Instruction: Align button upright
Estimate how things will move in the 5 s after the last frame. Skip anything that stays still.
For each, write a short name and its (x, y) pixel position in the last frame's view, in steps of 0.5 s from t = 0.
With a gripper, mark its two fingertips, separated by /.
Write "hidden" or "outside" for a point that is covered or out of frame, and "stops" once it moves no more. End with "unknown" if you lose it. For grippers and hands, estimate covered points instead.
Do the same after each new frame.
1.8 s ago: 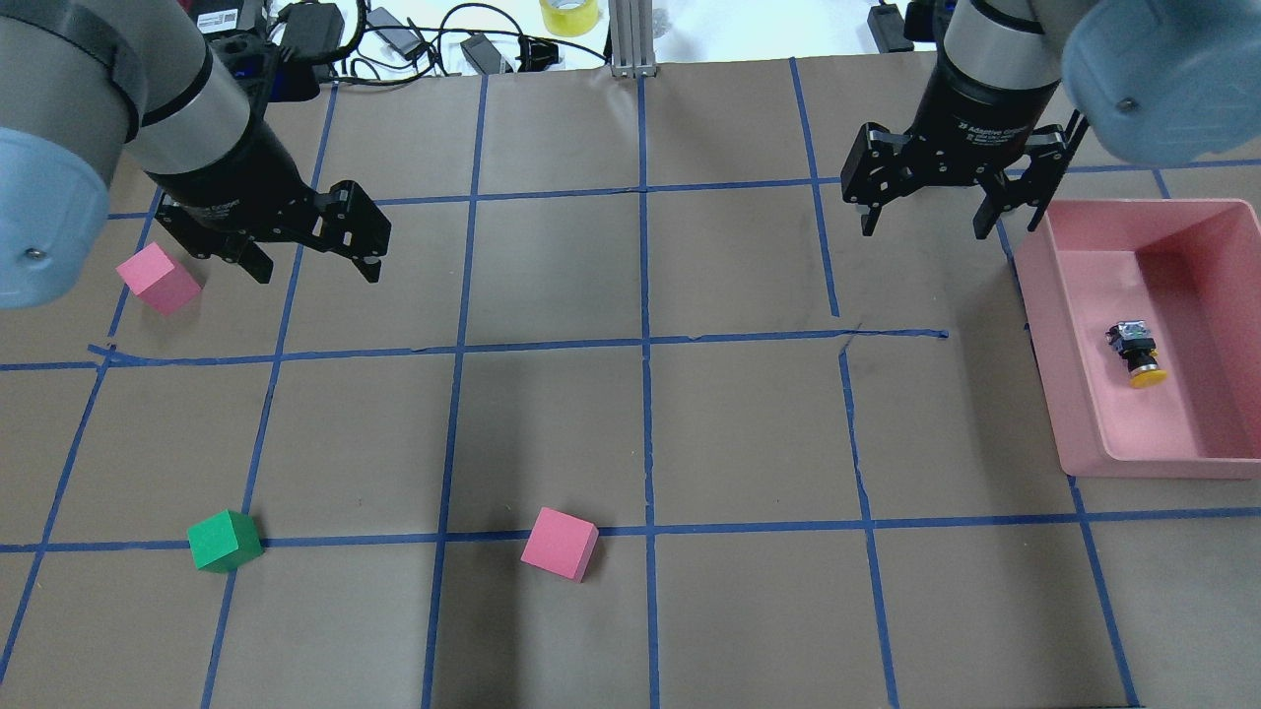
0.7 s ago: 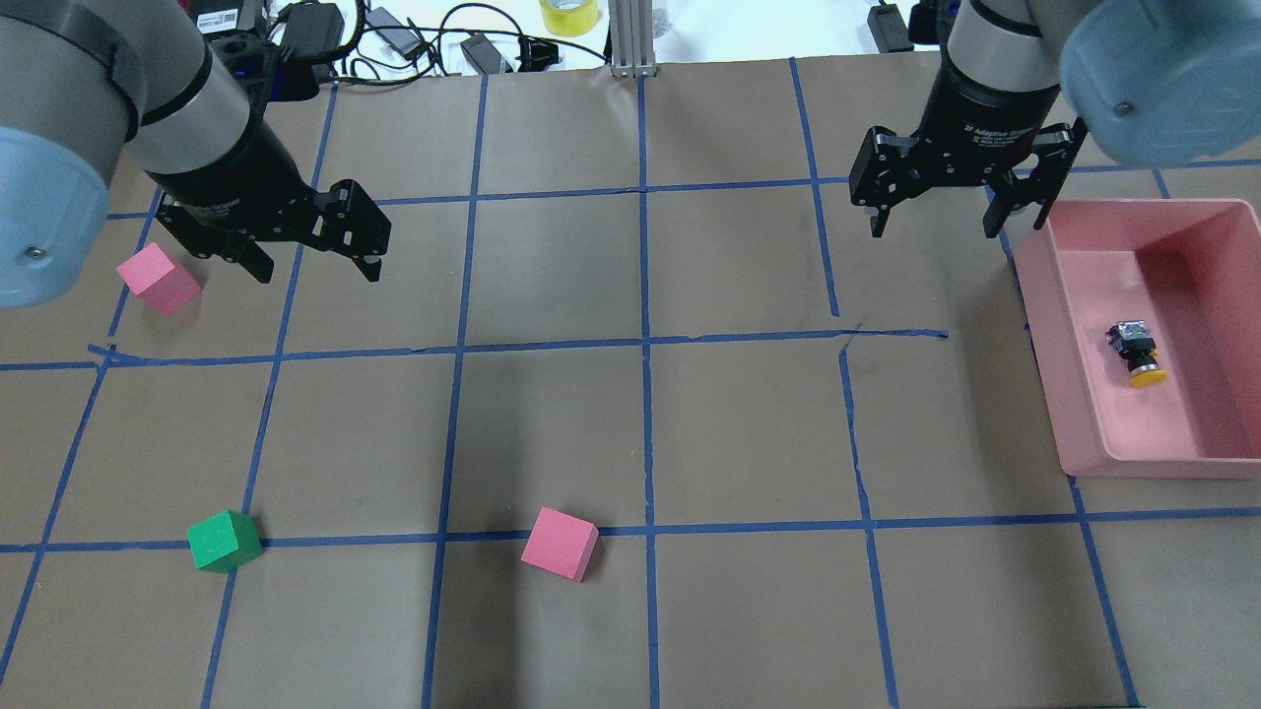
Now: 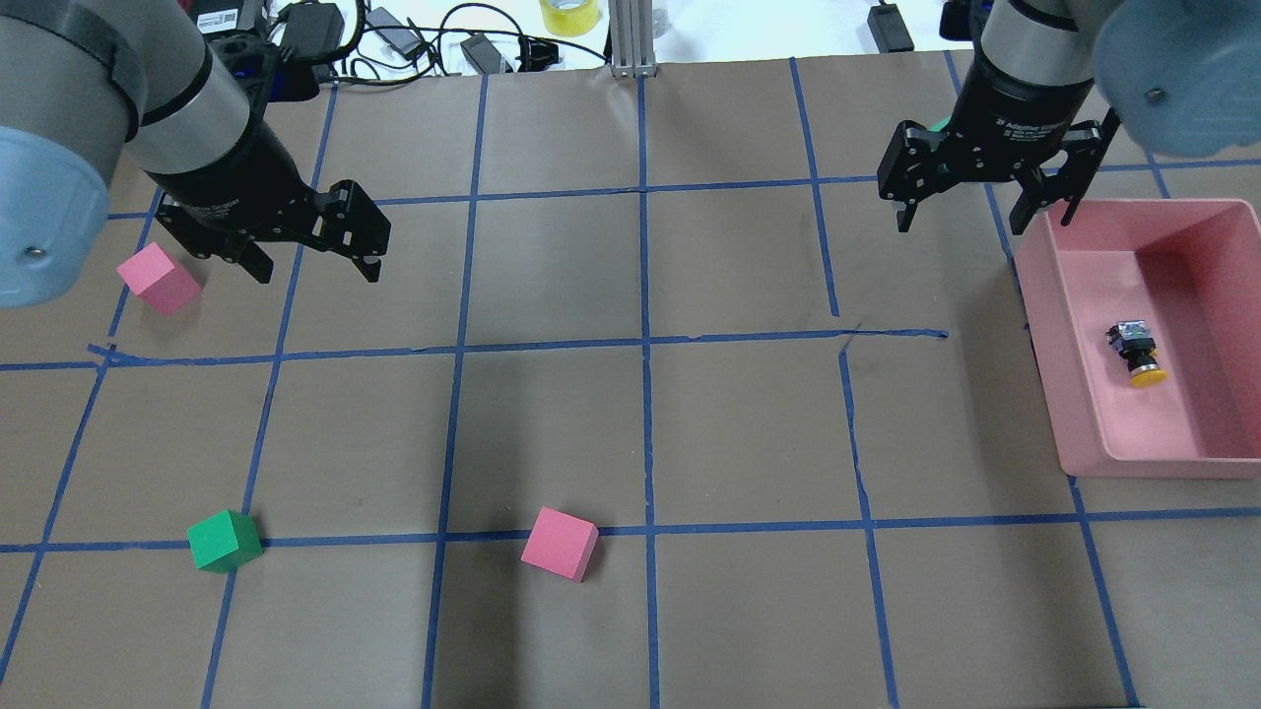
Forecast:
black push button with yellow cap: (1137, 353) (1137, 353) (1137, 353) (1137, 353) (1137, 353) (1137, 353) (1137, 353) (1148, 332) (1167, 300) (1185, 268) (1064, 227)
robot's right gripper: (909, 224)/(1013, 226) (1027, 223)/(1126, 223) (1132, 264)/(1221, 265) (1133, 295)/(1213, 298) (1120, 307)/(1202, 311) (1109, 314)/(1187, 319) (1097, 326)/(1173, 331) (1096, 333)/(1158, 338) (1126, 317)/(1159, 320) (1166, 255)/(1204, 256) (1056, 199)/(1094, 196)

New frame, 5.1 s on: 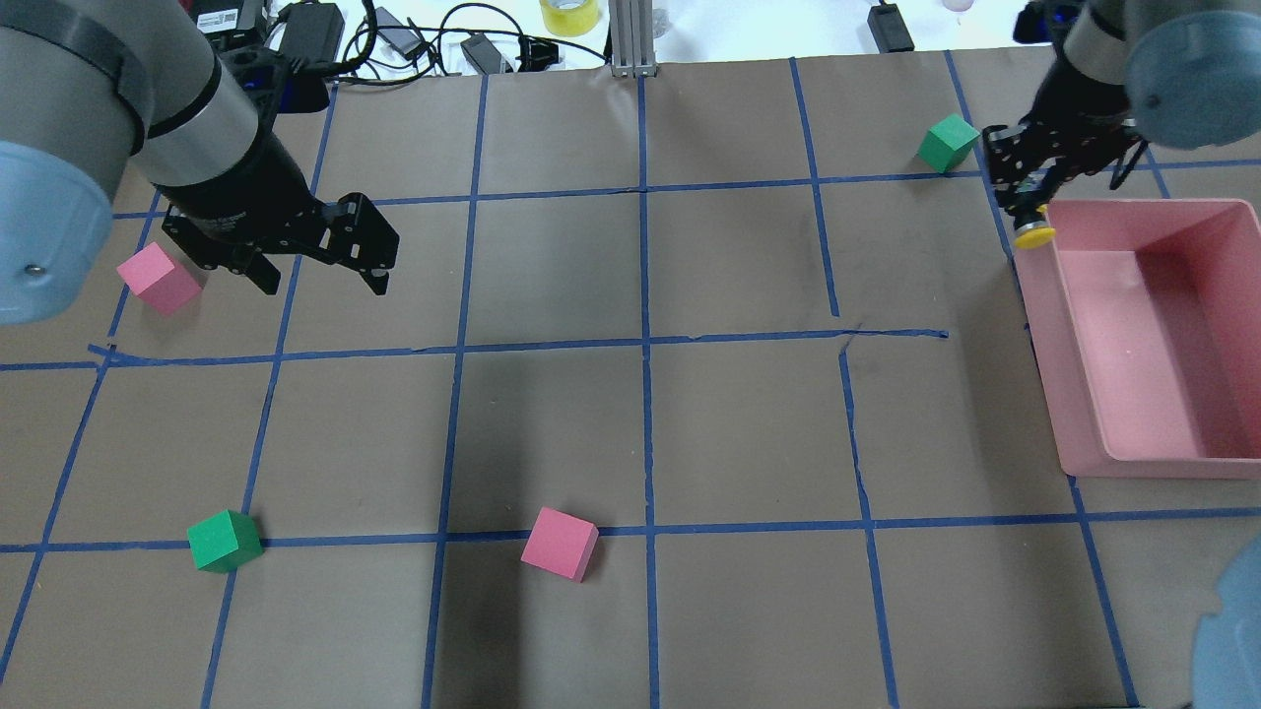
black push button with yellow cap: (1027, 217) (820, 229) (714, 243) (653, 259) (630, 274) (623, 282) stops
robot's right gripper: (1008, 197)/(1045, 194) (798, 215)/(831, 211) (676, 234)/(707, 233) (632, 249)/(661, 249) (614, 266)/(643, 267) (598, 266)/(653, 267) (639, 240)/(710, 239) (792, 211)/(875, 216) (844, 218)/(938, 226) stops

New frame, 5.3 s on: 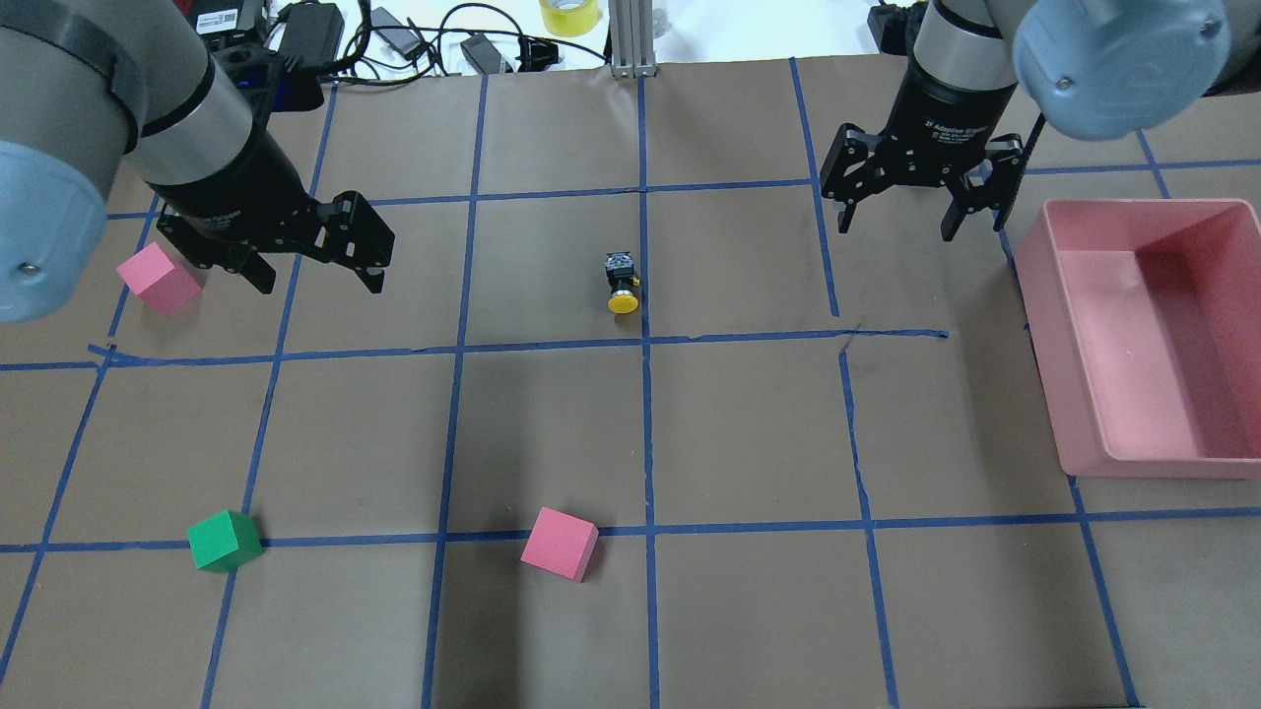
robot's left gripper: (275, 286)/(375, 284) (276, 286)/(376, 284) (276, 286)/(376, 284) (273, 283)/(374, 281) (267, 257)/(368, 254) (320, 230)/(412, 224) (455, 272)/(535, 261) (533, 293)/(603, 275) (565, 299)/(629, 282) (585, 298)/(649, 290) (591, 296)/(648, 292)
robot's right gripper: (846, 225)/(941, 232) (846, 222)/(941, 230) (847, 222)/(942, 229) (848, 222)/(943, 228) (858, 217)/(955, 221) (868, 204)/(968, 208) stops

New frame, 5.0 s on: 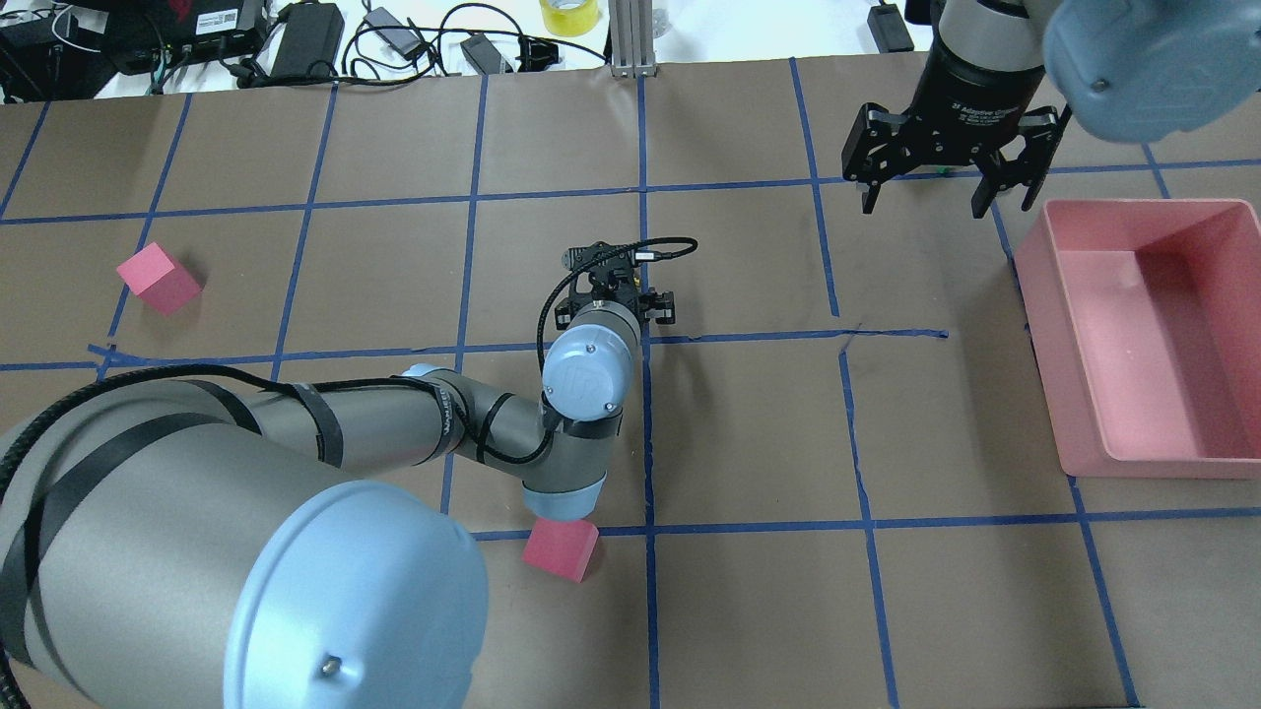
black push button with yellow cap: (623, 282) (623, 282) hidden (630, 275) (650, 305) (652, 319) stops
robot's left gripper: (591, 296)/(648, 292) (604, 296)/(635, 294) (600, 275)/(629, 272) (623, 297)/(653, 288) (643, 323)/(665, 299) (651, 335)/(669, 310) (647, 334)/(665, 309) (643, 338)/(662, 314) (624, 337)/(655, 298) (564, 305)/(621, 254) (438, 299)/(525, 273)
robot's right gripper: (870, 206)/(971, 210) (872, 215)/(973, 219) (882, 223)/(983, 224) (885, 218)/(986, 219) (886, 226)/(987, 225) (888, 225)/(989, 224) (887, 225)/(988, 225) (885, 227)/(985, 227) (886, 228)/(987, 228) (883, 224)/(983, 224) (849, 199)/(948, 206)

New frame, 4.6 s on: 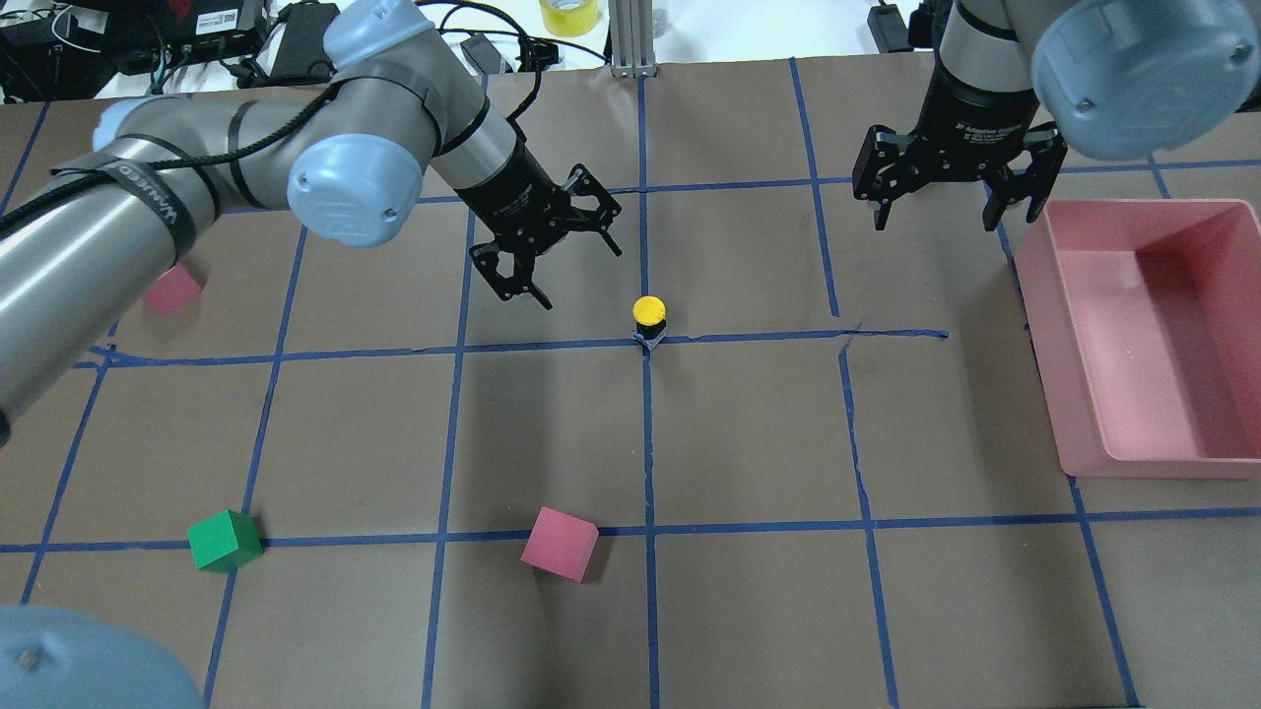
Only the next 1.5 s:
robot's left gripper: (552, 303)/(613, 253) (415, 298)/(506, 277) (341, 237)/(442, 246) (329, 209)/(434, 214)
robot's right gripper: (882, 222)/(982, 222) (843, 196)/(942, 203) (851, 204)/(950, 202) (879, 218)/(981, 211)

